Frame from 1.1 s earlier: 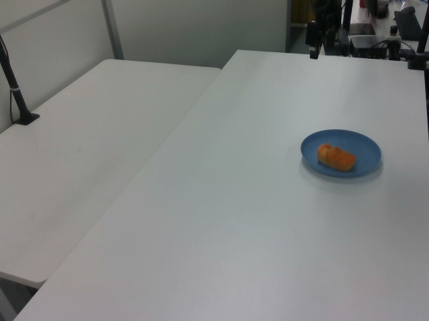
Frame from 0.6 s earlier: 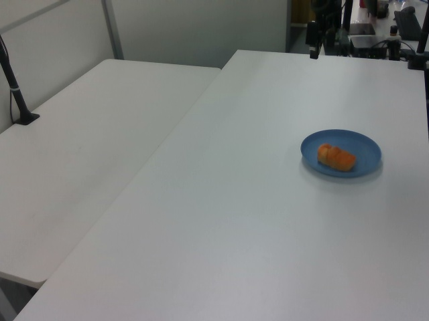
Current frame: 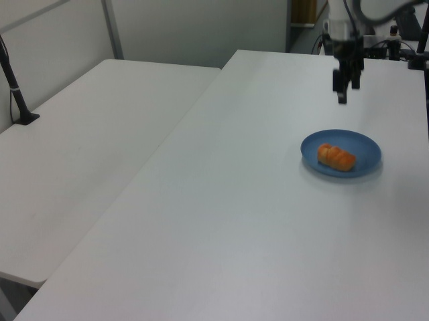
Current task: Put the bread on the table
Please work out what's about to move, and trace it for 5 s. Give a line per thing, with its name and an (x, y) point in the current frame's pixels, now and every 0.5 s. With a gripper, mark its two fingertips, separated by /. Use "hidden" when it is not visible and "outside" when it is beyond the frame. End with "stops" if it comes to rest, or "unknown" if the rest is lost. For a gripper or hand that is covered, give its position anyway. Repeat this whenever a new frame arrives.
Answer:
golden bread roll: (337, 157) (337, 157) (336, 157) (338, 144) (344, 112) (332, 79) (302, 99) (261, 148) (245, 194) (238, 219) (242, 218)
gripper: (354, 89)/(342, 102) (353, 124)/(343, 139) (342, 150)/(332, 164) (339, 159)/(336, 163) (346, 114)/(344, 117) (335, 75)/(335, 76) (306, 100)/(306, 102) (263, 152)/(262, 154) (247, 210)/(246, 213) (241, 220)/(235, 232) (246, 215)/(233, 240)

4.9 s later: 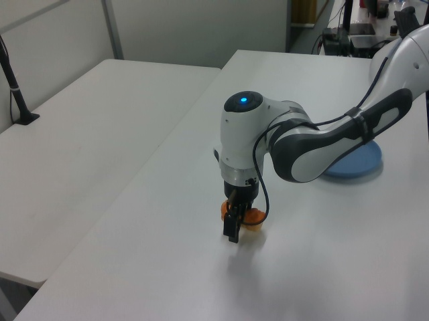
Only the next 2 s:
golden bread roll: (243, 216) (242, 221) stops
gripper: (246, 215)/(233, 240) (247, 218)/(234, 243) (244, 208)/(230, 232) (270, 124)/(255, 142) (333, 54)/(320, 68)

